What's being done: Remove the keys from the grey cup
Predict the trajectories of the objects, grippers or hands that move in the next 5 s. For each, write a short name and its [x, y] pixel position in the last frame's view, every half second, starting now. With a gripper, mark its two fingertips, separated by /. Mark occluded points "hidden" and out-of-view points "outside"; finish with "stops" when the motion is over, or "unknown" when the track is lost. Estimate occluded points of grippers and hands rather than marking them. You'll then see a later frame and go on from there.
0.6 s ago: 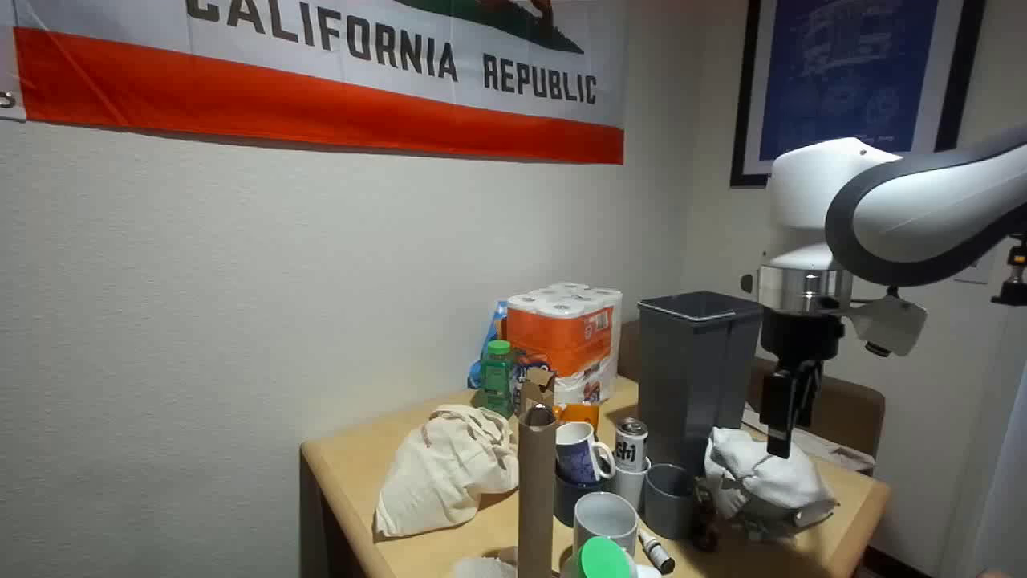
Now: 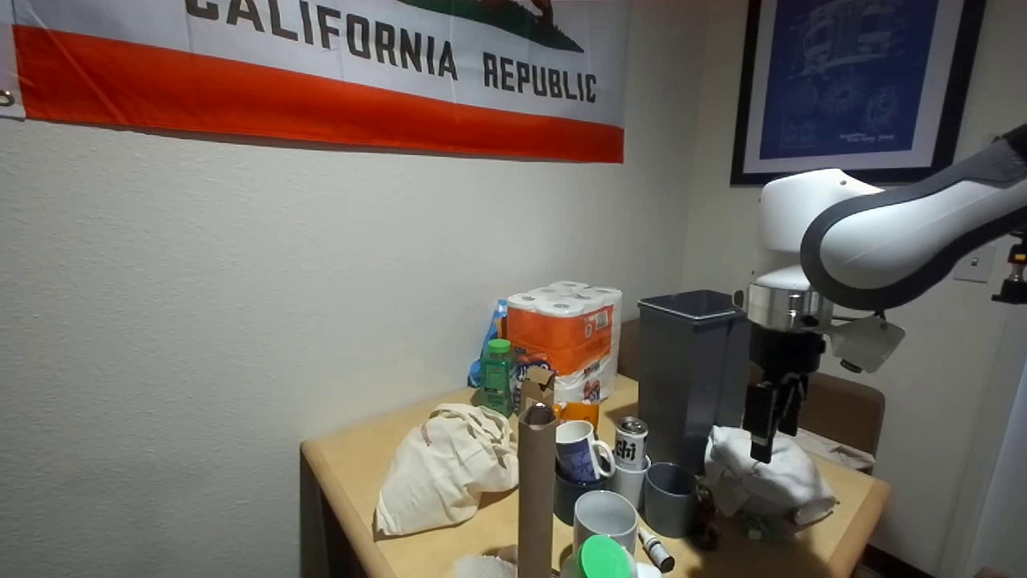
bunch of keys: [703, 520] [703, 520] [703, 520] [703, 519] [704, 518] [704, 514] [704, 498] [706, 481] [720, 469] [748, 477] [781, 509]
gripper: [784, 433]/[761, 458] [746, 472]/[726, 494] [725, 498]/[706, 519] [721, 506]/[705, 524] [715, 517]/[710, 523] [714, 520]/[714, 521] [723, 505]/[723, 506] [728, 465]/[727, 466] [741, 444]/[740, 444] [775, 444]/[774, 445] [807, 475]/[806, 475]

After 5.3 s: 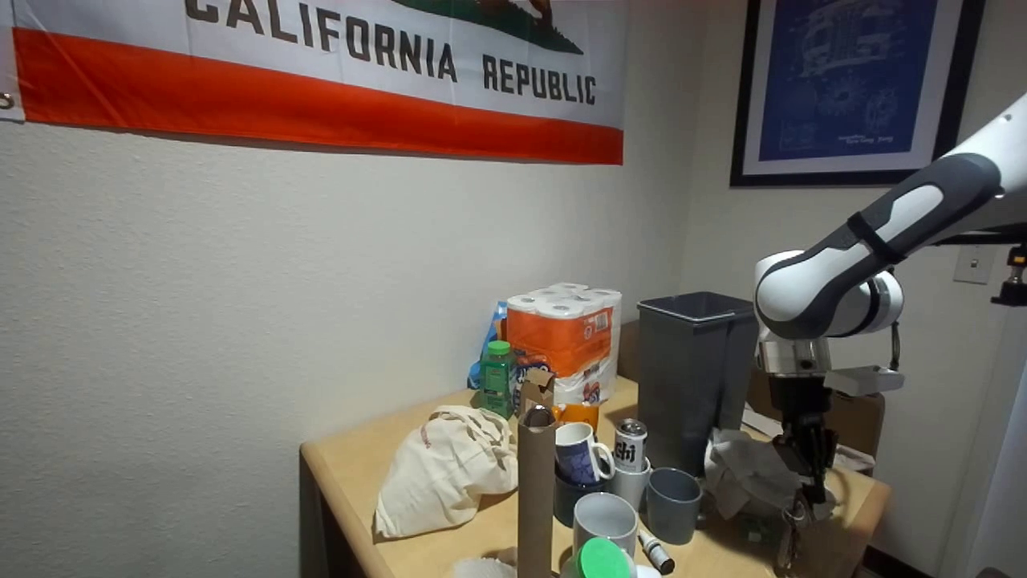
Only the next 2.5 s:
bunch of keys: [793, 535] [780, 541] [774, 548] stops
gripper: [814, 500]/[813, 500] [810, 523]/[809, 524] [804, 527]/[799, 529] [806, 511]/[782, 521] [791, 469]/[758, 481] [758, 435]/[730, 450]

